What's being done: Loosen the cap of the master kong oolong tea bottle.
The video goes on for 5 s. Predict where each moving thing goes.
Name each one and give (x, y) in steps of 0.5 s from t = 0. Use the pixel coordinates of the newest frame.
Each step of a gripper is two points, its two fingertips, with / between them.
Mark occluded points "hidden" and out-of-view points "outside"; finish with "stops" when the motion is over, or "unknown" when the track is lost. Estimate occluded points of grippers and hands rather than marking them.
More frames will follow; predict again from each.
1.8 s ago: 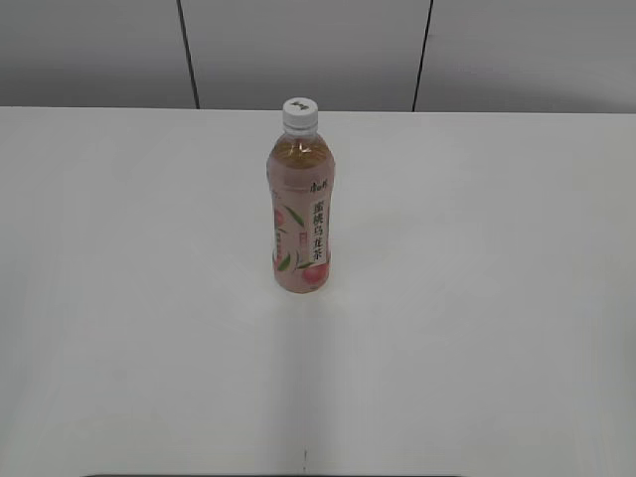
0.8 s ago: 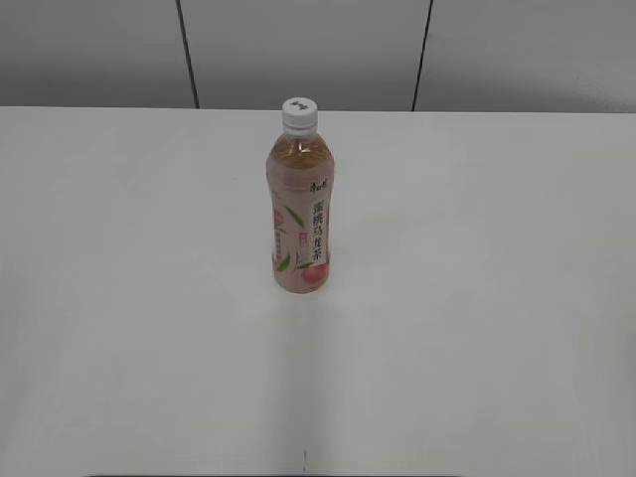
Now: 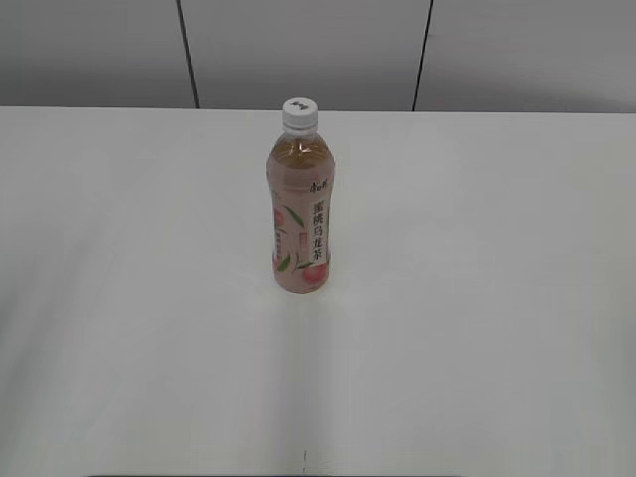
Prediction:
white bottle cap: (300, 112) (300, 112) (300, 112) (300, 112) (300, 112) (300, 112) (300, 112) (300, 112) (300, 112) (303, 113) (316, 114)
robot's left gripper: outside outside/(4, 201) (29, 187)/(67, 203) (89, 161)/(123, 180) (167, 193)/(209, 221) (224, 217)/(261, 247) (273, 166)/(308, 197) (297, 181)/(331, 210) (296, 191)/(326, 216) (302, 203)/(325, 222) (305, 204)/(326, 222)

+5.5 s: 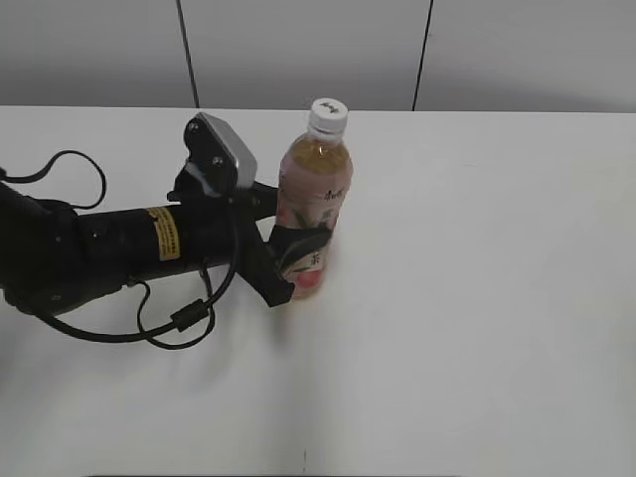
white bottle cap: (328, 115) (331, 120) (335, 123) (340, 122) (343, 127) stops
robot's left gripper: (310, 203)/(329, 227) (300, 208)/(318, 234) (296, 200)/(314, 227) (301, 202)/(318, 231) stops
robot's right gripper: outside outside outside (371, 93)/(417, 101) (325, 64)/(373, 87) (303, 99)/(351, 120) (324, 113)/(373, 129) (318, 118)/(365, 134) (329, 123)/(360, 132) (332, 132)/(352, 123) (346, 138)/(343, 115)

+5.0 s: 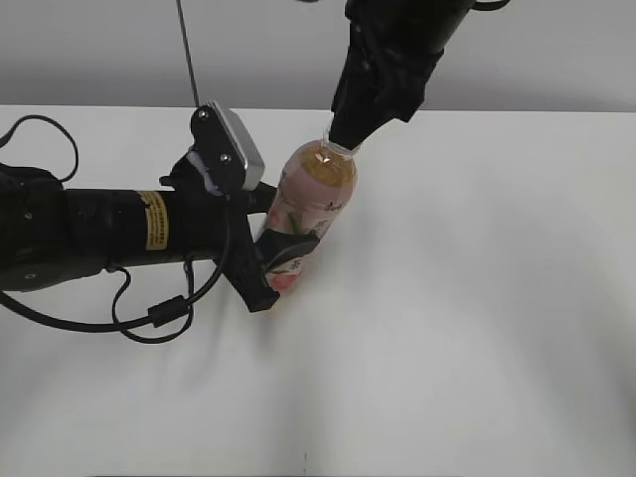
pink oolong tea bottle: (309, 209) (301, 204) (297, 206) (293, 209) (293, 198) (293, 192) (295, 206) (297, 219) stops
white bottle cap: (345, 130) (338, 115) (347, 91) (355, 67) (424, 175) (481, 271) (482, 288) (475, 278) stops
robot's left gripper: (301, 205)/(318, 234) (296, 201)/(313, 229) (293, 204)/(310, 232) (295, 204)/(312, 233) (305, 172)/(327, 192) (297, 193)/(319, 212) (298, 210)/(319, 230) (301, 217)/(321, 238) (297, 207)/(329, 238) (241, 225)/(276, 252) (100, 156)/(147, 166)
robot's right gripper: (346, 138)/(345, 116) (335, 136)/(307, 115) (323, 127)/(292, 117) (376, 81)/(354, 58) (442, 154)/(455, 142) (470, 285)/(485, 274) (471, 293)/(488, 282) (461, 287)/(486, 272) (454, 288)/(490, 266) (465, 272)/(503, 251) (468, 263)/(509, 243)

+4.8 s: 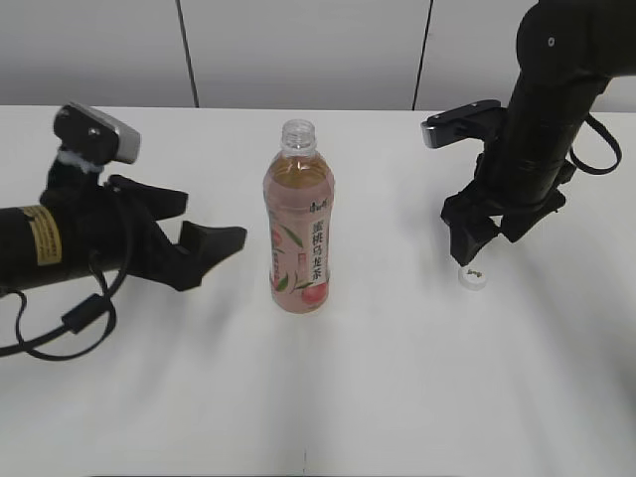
robot's left gripper: (191, 201)/(231, 223) (40, 166)/(85, 164) (63, 197)/(104, 205) (41, 267)/(75, 277) outside/(26, 182) outside/(2, 65) outside outside outside/(11, 66) (2, 42)/(19, 75) outside
robot's right gripper: (465, 262)/(506, 242) (467, 265)/(509, 245) (463, 263)/(504, 244) (462, 263)/(504, 244) (462, 262)/(503, 244) (448, 259)/(491, 244) (460, 244)/(505, 229) (503, 252)/(554, 236) (540, 263)/(593, 246) (527, 235)/(579, 220) (526, 230)/(579, 214)

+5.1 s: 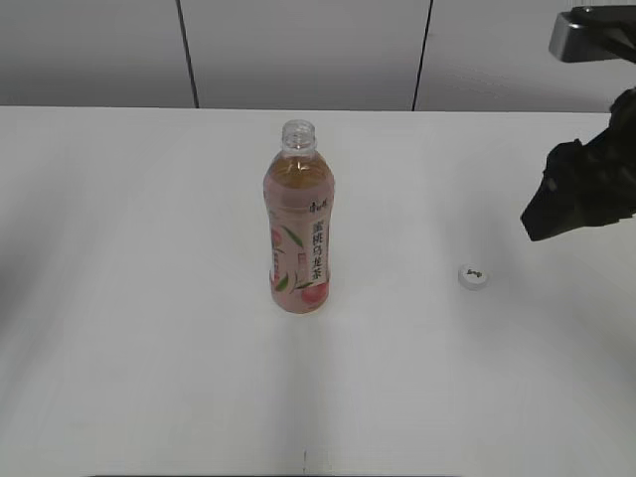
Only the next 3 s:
robot's right gripper: (532, 237)/(585, 221) (615, 298)/outside outside outside stops

